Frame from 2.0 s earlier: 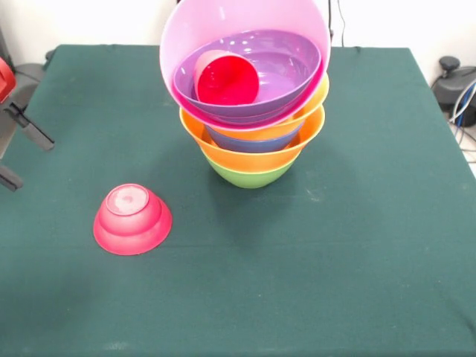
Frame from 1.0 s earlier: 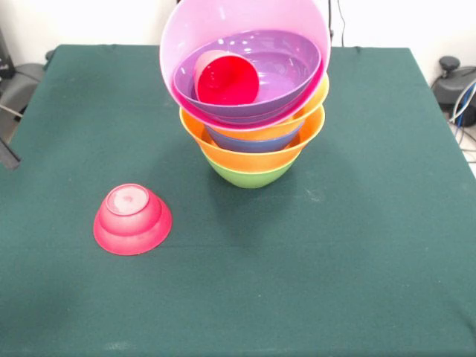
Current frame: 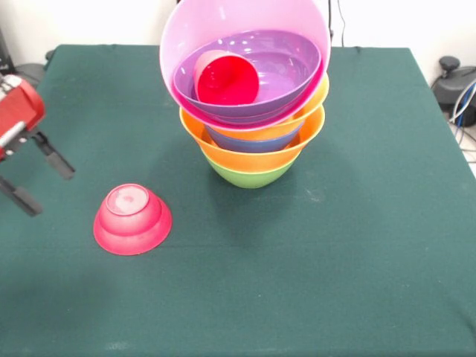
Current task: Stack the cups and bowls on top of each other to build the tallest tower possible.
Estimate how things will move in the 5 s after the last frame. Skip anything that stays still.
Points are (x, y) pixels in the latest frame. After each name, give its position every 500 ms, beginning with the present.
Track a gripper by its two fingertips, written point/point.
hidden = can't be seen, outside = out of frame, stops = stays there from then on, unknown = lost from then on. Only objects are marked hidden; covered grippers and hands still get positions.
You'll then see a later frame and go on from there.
small red bowl: (132, 220) (132, 220) (132, 220) (132, 220) (131, 219) (122, 214) (105, 209) (91, 210) stops
gripper: (68, 175)/(43, 202) (119, 173)/(100, 200) (140, 185)/(121, 211) (161, 194)/(145, 220) (173, 194)/(160, 219) (169, 189)/(156, 214) (130, 188)/(115, 213) (86, 197)/(66, 221) (75, 193)/(54, 218) (61, 184)/(39, 208) (65, 185)/(44, 209)

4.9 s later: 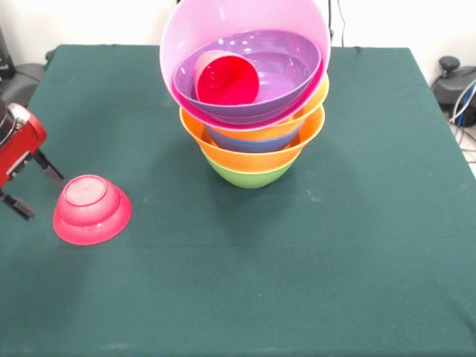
small red bowl: (91, 210) (92, 211) (93, 212) (89, 217) (88, 218) (89, 205) (90, 204) (91, 204) (91, 204) (91, 204) (93, 198)
gripper: (62, 183)/(40, 208) (75, 188)/(55, 211) (85, 191)/(66, 214) (70, 207)/(70, 207) (70, 207)/(70, 207) (71, 201)/(71, 201) (69, 164)/(69, 164) (49, 143)/(49, 143) (51, 146)/(51, 146) (58, 193)/(58, 193) (85, 204)/(61, 224)

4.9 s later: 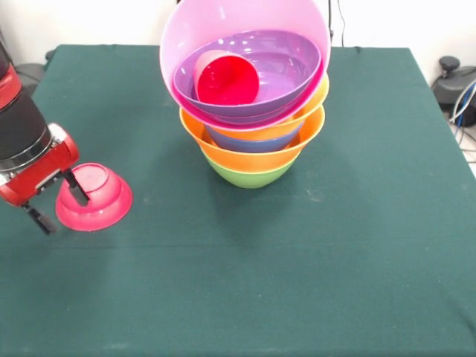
gripper: (85, 204)/(61, 224) (84, 196)/(60, 216) (68, 182)/(40, 203) (85, 183)/(57, 205) (101, 187)/(75, 209) (117, 168)/(95, 190) (119, 159)/(98, 181) (108, 156)/(87, 177) (95, 158)/(73, 178) (78, 173)/(54, 193) (75, 182)/(51, 201)

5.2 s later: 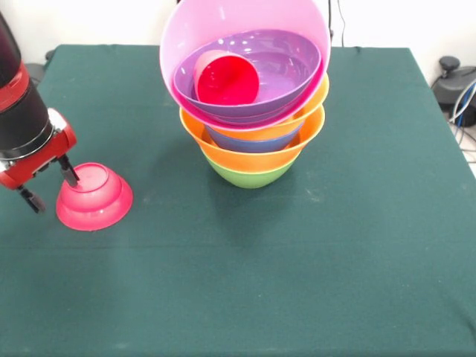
small red bowl: (94, 197) (94, 198) (93, 199) (92, 201) (91, 203) (91, 205) (93, 208) (97, 212) (101, 215) (99, 220) (105, 219)
gripper: (75, 184)/(50, 203) (76, 186)/(51, 204) (76, 186)/(51, 205) (74, 190)/(48, 208) (73, 192)/(47, 209) (74, 193)/(47, 211) (76, 196)/(49, 214) (83, 204)/(56, 222) (87, 205)/(59, 223) (87, 209)/(87, 209) (88, 209)/(88, 209)

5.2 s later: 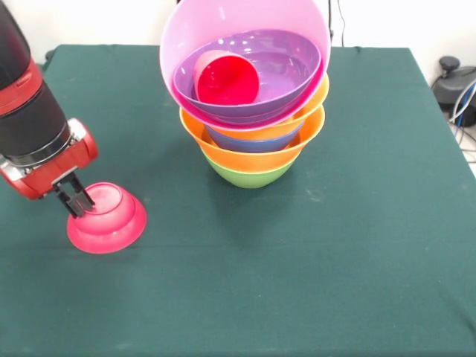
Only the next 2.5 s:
small red bowl: (106, 219) (115, 212) (131, 202) stops
gripper: (89, 209)/(89, 209) (96, 202)/(96, 202) (126, 144)/(126, 144) (127, 77)/(127, 77) (105, 73)/(105, 73) (89, 92)/(89, 92)

